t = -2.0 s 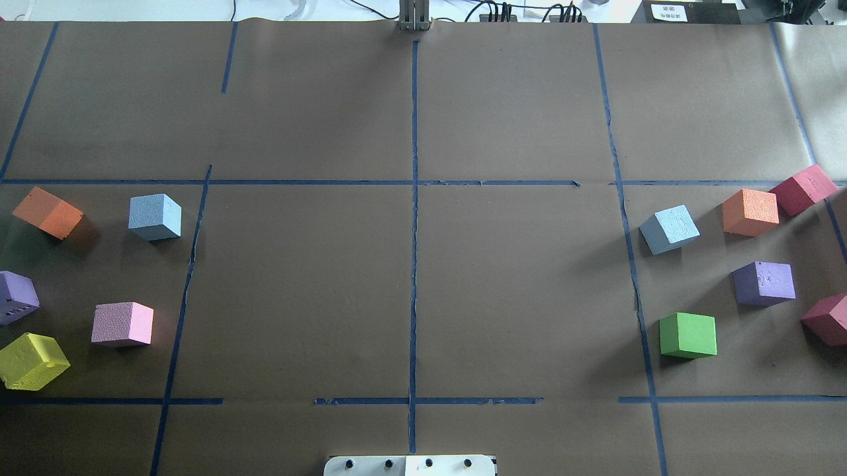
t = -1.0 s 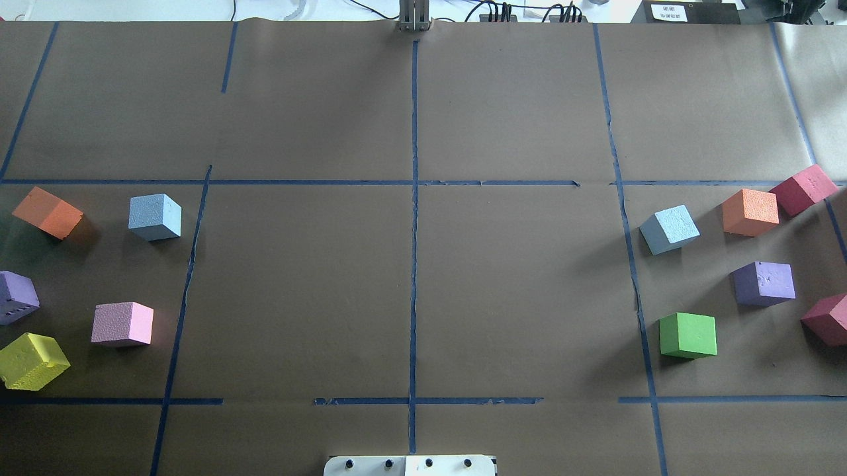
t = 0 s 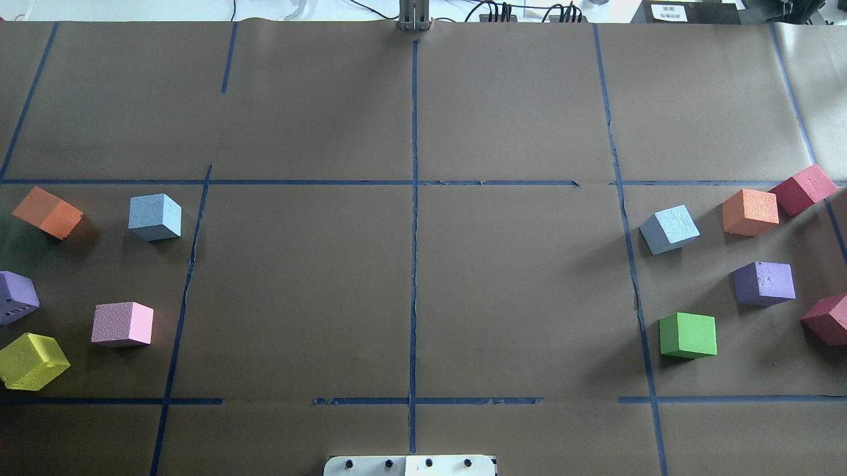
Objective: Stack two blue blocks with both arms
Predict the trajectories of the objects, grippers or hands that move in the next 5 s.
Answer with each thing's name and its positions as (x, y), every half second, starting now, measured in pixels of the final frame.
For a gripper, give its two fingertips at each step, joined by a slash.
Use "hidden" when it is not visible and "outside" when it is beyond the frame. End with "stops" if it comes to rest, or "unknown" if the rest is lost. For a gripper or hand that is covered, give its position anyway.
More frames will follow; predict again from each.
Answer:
light blue block: (670, 230) (670, 230) (670, 230) (670, 230) (670, 230) (670, 230) (668, 228) (653, 209) (641, 193) (484, 203) (431, 231)
robot's right gripper: outside outside (846, 152)/outside (740, 160)/(791, 161) (683, 191)/(730, 188) (656, 220)/(700, 212) (651, 236)/(693, 228) (654, 229)/(680, 224) (599, 188)/(627, 185) (472, 202)/(501, 203) (409, 235)/(437, 237)

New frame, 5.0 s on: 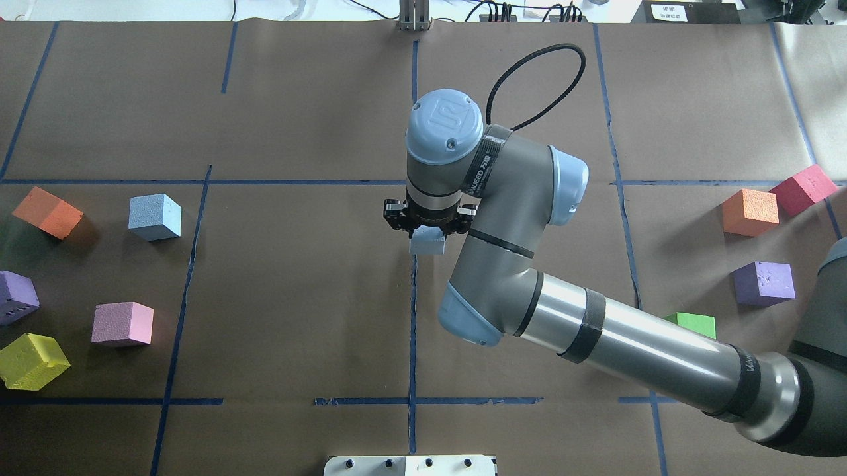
light blue block: (427, 233) (414, 237) stops
light blue block: (155, 217) (155, 217) (155, 217) (155, 217) (155, 217) (155, 217) (155, 217) (156, 217) (159, 216) (180, 204) (213, 186)
robot's left gripper: outside outside outside outside outside/(4, 163) (59, 178)/(112, 177) (112, 207)/(163, 205) (127, 223)/(175, 222) (143, 228)/(177, 228) (149, 222)/(177, 222) (187, 191)/(219, 193)
robot's right gripper: (408, 235)/(436, 237) (402, 237)/(429, 238) (383, 228)/(430, 233) (393, 197)/(444, 205) (483, 161)/(539, 165) (630, 126)/(686, 120) (708, 118)/(763, 108) (716, 121)/(771, 111) (720, 121)/(775, 111) (721, 120)/(777, 109) (748, 124)/(806, 116)

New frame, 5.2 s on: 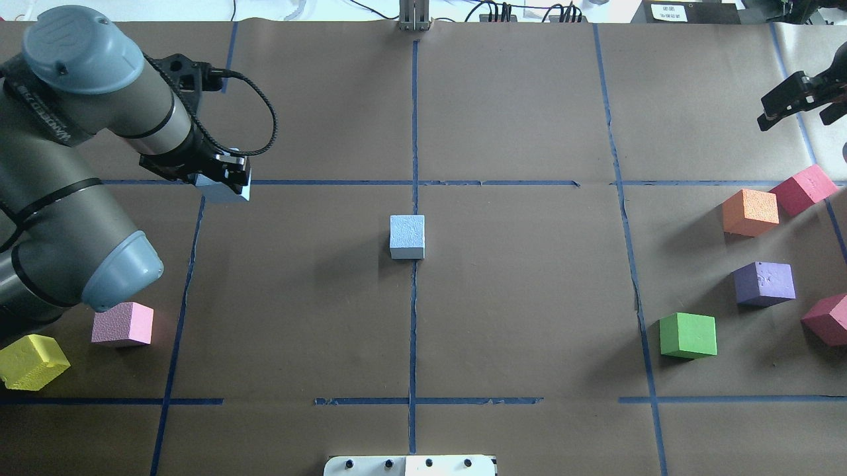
light blue block: (224, 180) (296, 192) (376, 201) (402, 212) (404, 218) (405, 223) stops
robot's left gripper: (212, 189)/(243, 191) (295, 203)/(326, 207) (360, 210)/(391, 213) (388, 219)/(418, 222) (390, 226)/(419, 229) (390, 230)/(420, 233) (390, 230)/(420, 233) (381, 229)/(433, 233) (376, 216)/(430, 219) (286, 187)/(347, 190) (113, 140)/(173, 154)
robot's right gripper: (763, 127)/(820, 121) (824, 149)/outside outside outside outside outside outside outside outside outside outside

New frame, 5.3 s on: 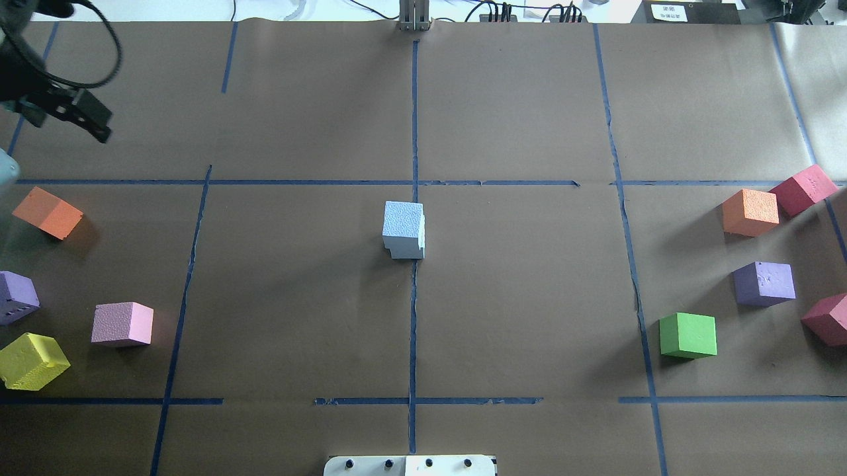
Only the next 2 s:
robot's left gripper: outside/(59, 128) outside outside outside outside

